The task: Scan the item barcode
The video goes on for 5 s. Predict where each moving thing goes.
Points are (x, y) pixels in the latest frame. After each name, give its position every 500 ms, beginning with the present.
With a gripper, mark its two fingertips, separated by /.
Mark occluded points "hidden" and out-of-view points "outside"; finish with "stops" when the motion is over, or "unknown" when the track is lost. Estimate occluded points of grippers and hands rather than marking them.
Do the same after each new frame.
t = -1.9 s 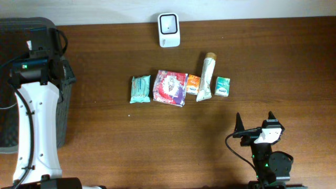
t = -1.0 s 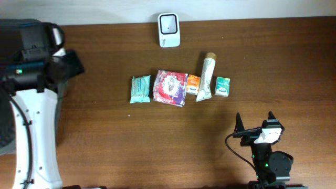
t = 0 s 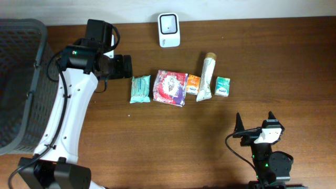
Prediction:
small teal tissue pack: (222, 87) (222, 87) (222, 87) (222, 87) (222, 87) (221, 89) (221, 89) (224, 91) (232, 95) (229, 98) (225, 102)
robot's right gripper: (239, 114)/(267, 112) (226, 130)/(254, 109) (218, 70)/(240, 63) (219, 81)/(231, 84) (216, 88)/(226, 88) (218, 89)/(218, 89) (211, 86)/(221, 86) (219, 89)/(219, 89) (237, 92)/(245, 97) (231, 94)/(238, 96) (218, 100)/(225, 102)

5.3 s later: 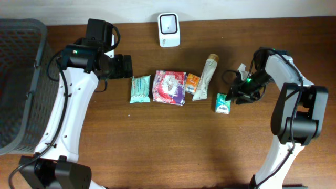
small teal tissue pack: (223, 103) (203, 89) (182, 74) (213, 86) (224, 90) (208, 86) (191, 81) hidden hidden hidden (314, 66)
robot's right gripper: (227, 100)/(235, 102) (214, 94)/(214, 94) (187, 71)/(187, 71) (228, 88)/(228, 88) (230, 92)/(240, 94) (223, 82)/(223, 82) (194, 81)/(194, 81) (192, 53)/(192, 53) (171, 19)/(171, 18) (237, 14)/(237, 14) (304, 60)/(322, 67)

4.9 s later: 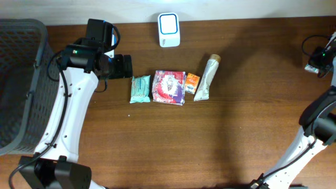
white tube with gold cap: (207, 78) (207, 78) (207, 78) (202, 72) (197, 67) (176, 72) (212, 80) (222, 91) (229, 99) (222, 74) (187, 35)
robot's right gripper: (315, 62)/(316, 63) (239, 51)/(254, 61) (203, 75)/(219, 85) (202, 81)/(202, 81) (193, 68)/(193, 68) (174, 74)/(174, 74) (211, 83)/(211, 83) (239, 97)/(244, 97) (214, 85)/(231, 84) (225, 95)/(226, 95) (177, 14)/(177, 14)

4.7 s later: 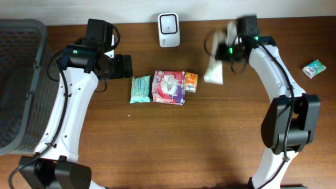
white tube with gold cap: (216, 57) (167, 20) (165, 34) (280, 68) (322, 85) (320, 88) stops
robot's right gripper: (216, 53)/(216, 53) (167, 19)/(167, 19) (166, 33)/(167, 33) (318, 71)/(318, 71) (322, 75)/(330, 88) (252, 58)/(267, 68) (189, 76)/(201, 80) (191, 84)/(191, 84) (182, 78)/(182, 78) (180, 53)/(180, 53) (170, 7)/(170, 7)

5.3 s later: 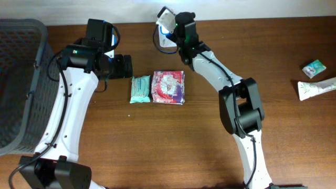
small orange tissue pack: hidden hidden (311, 65) (332, 104) stops
red and purple packet: (168, 87) (168, 87) (168, 87) (168, 87) (168, 87) (168, 87) (182, 83) (202, 80) (199, 85) (191, 86) (183, 62)
robot's right gripper: (173, 17)/(173, 17) (189, 15)/(189, 15) (327, 65)/(327, 65) (332, 84)/outside (230, 62)/(240, 71) (168, 88)/(184, 90) (176, 93)/(176, 93) (228, 77)/(229, 77) (171, 81)/(193, 76) (203, 81)/(214, 85) (187, 51)/(188, 51)

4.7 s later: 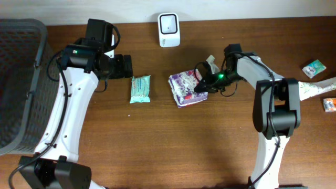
red and purple packet: (188, 88) (180, 45) (196, 51) (197, 78) (190, 86) (178, 55) (178, 11) (250, 33) (312, 65) (293, 70) (293, 70)
robot's right gripper: (196, 90)/(196, 90) (187, 32)/(187, 32) (191, 44)/(192, 44) (207, 83)/(219, 81) (199, 73)/(221, 70) (186, 41)/(186, 41) (169, 21)/(170, 21) (290, 41)/(290, 41) (313, 63)/(313, 63) (272, 36)/(288, 54) (144, 86)/(161, 87)

